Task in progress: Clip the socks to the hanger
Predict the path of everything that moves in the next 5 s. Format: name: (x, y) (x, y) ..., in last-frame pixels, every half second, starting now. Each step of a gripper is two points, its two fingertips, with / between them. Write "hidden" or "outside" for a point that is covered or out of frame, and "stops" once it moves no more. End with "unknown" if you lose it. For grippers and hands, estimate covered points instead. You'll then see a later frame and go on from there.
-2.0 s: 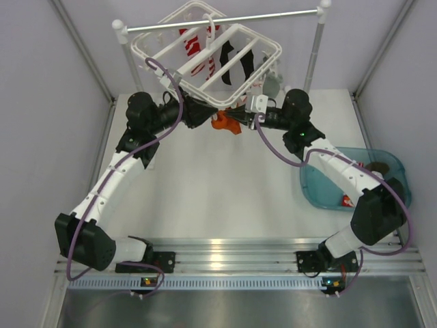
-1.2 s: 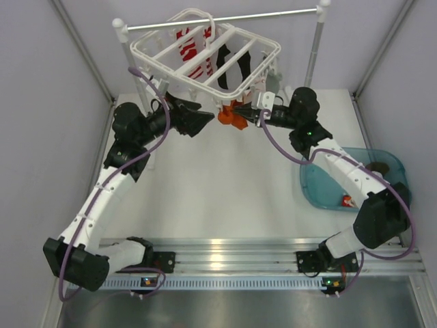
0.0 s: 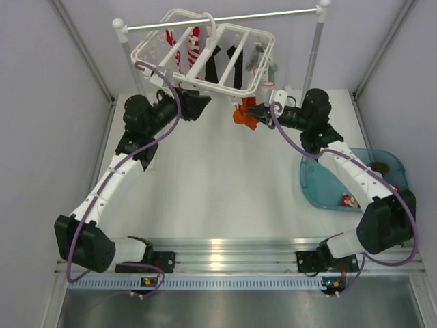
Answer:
white clip hanger: (203, 53) (205, 53) (204, 54) (206, 52) (205, 50) (200, 51) (197, 53) (195, 55) stops
orange sock: (246, 117) (239, 117) (218, 119) (224, 121) (232, 115) (233, 118) (236, 115) (239, 113) (241, 111) stops
robot's left gripper: (199, 92)/(209, 97) (207, 91)/(208, 92) (202, 88)/(204, 89) (196, 88)/(198, 88) (206, 93)/(208, 92) (203, 91)/(212, 91) (203, 92)/(212, 96) (211, 92)/(218, 100) (210, 85)/(217, 90) (213, 85)/(217, 87) (215, 85)/(218, 87)
robot's right gripper: (245, 110)/(245, 110) (245, 115)/(247, 110) (229, 107)/(232, 100) (201, 114)/(208, 105) (203, 105)/(210, 97) (213, 94)/(216, 91) (215, 95)/(217, 93) (212, 105)/(212, 103) stops

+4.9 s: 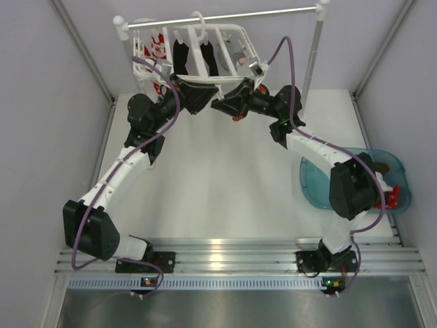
orange sock: (242, 109) (242, 108) (238, 111) (239, 112) (237, 112) (236, 113) (239, 117) (235, 117) stops
robot's left gripper: (214, 85)/(218, 87) (215, 86)/(218, 88) (212, 92)/(217, 94) (215, 93)/(216, 93) (215, 95)/(216, 95) (216, 96)/(216, 96) (205, 91)/(215, 92) (203, 93)/(213, 93) (208, 94)/(216, 93) (210, 91)/(214, 91) (211, 91)/(211, 90)
robot's right gripper: (211, 105)/(211, 103) (210, 105)/(211, 103) (208, 107)/(209, 105) (208, 107)/(209, 106) (209, 109)/(213, 100) (209, 103)/(211, 100) (210, 101)/(212, 98) (210, 101)/(211, 98) (207, 101)/(209, 99) (206, 102)/(208, 99) (208, 121)/(219, 101)

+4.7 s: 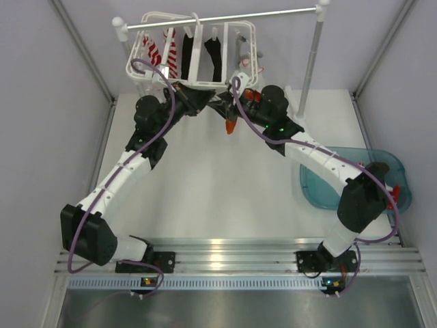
white sock: (382, 184) hidden hidden hidden hidden (340, 174) (332, 180) (326, 186) (326, 186) (324, 185) (310, 162)
robot's right gripper: (207, 102)/(209, 99) (219, 134)/(230, 109) (310, 151)/(326, 135) (358, 184)/(377, 177) (367, 187)/(373, 186) (352, 168)/(352, 168) (320, 170)/(327, 171) (327, 180)/(333, 170) (324, 195)/(323, 178) (320, 185)/(320, 183) (320, 147)/(320, 146)

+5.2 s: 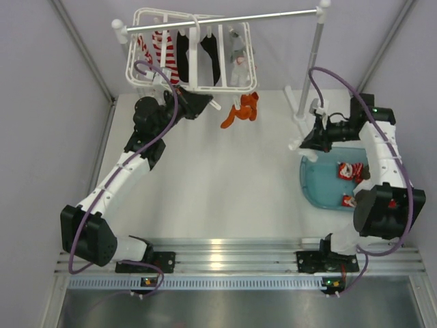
orange sock: (235, 114) (236, 115) (233, 115) (233, 115) (232, 115) (234, 115) (234, 115) (230, 118) (229, 109) (248, 108) (250, 106)
white sock: (302, 150) (244, 147) (234, 123) (232, 122) (230, 121) (227, 120) (225, 120) (227, 118) (229, 113) (233, 113) (233, 113)
robot's left gripper: (210, 96)/(211, 96) (211, 97)/(212, 97) (212, 97)/(212, 97) (212, 97)/(212, 97) (212, 97)/(212, 97) (212, 97)/(212, 97) (212, 97)/(212, 97) (210, 98)/(214, 98) (204, 99)/(212, 101) (181, 104)/(190, 105) (181, 104)/(191, 105)
robot's right gripper: (300, 145)/(300, 145) (244, 141)/(244, 141) (234, 115)/(234, 115) (230, 113)/(230, 113) (230, 116)/(230, 115) (226, 115)/(226, 115) (224, 115)/(224, 115) (225, 112)/(225, 112) (231, 109)/(231, 108) (233, 109)/(233, 109) (234, 109)/(234, 109)

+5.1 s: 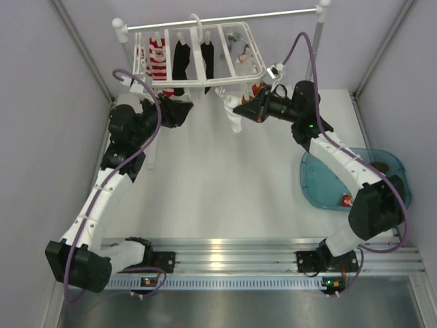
orange sock: (250, 105) (238, 108) (237, 107) (232, 118) (228, 117) (225, 118) (226, 118) (227, 117) (235, 110) (243, 104) (246, 106)
white sock: (234, 113) (233, 113) (220, 114) (216, 112) (207, 112) (198, 113) (197, 111) (207, 111) (216, 111) (225, 112) (221, 111)
robot's left gripper: (182, 101)/(191, 103) (190, 96)/(191, 97) (193, 96)/(193, 96) (176, 97)/(186, 100) (172, 91)/(182, 96) (176, 89)/(186, 95) (148, 86)/(161, 90) (161, 85)/(170, 89) (172, 84)/(174, 86) (185, 92)/(187, 92) (186, 93)/(189, 92)
robot's right gripper: (234, 109)/(234, 109) (234, 109)/(235, 108) (236, 110)/(240, 107) (239, 105)/(243, 101) (241, 99)/(246, 95) (242, 97)/(247, 93) (244, 90)/(251, 86) (247, 87)/(253, 83) (253, 85)/(260, 81) (256, 97)/(262, 88) (206, 117)/(213, 106)

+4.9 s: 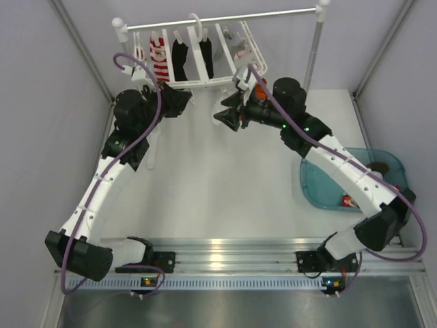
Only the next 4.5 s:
robot's left gripper: (186, 93)/(189, 93) (186, 94)/(189, 94) (189, 95)/(191, 94) (185, 96)/(194, 94) (184, 91)/(192, 94) (195, 92)/(198, 94) (196, 92)/(198, 94) (196, 86)/(197, 87) (196, 87)/(199, 89) (196, 89)/(201, 93)
robot's right gripper: (214, 115)/(220, 103) (193, 114)/(201, 102) (185, 110)/(193, 98) (191, 103)/(193, 100) (197, 103)/(198, 101) (195, 103)/(196, 101) stops

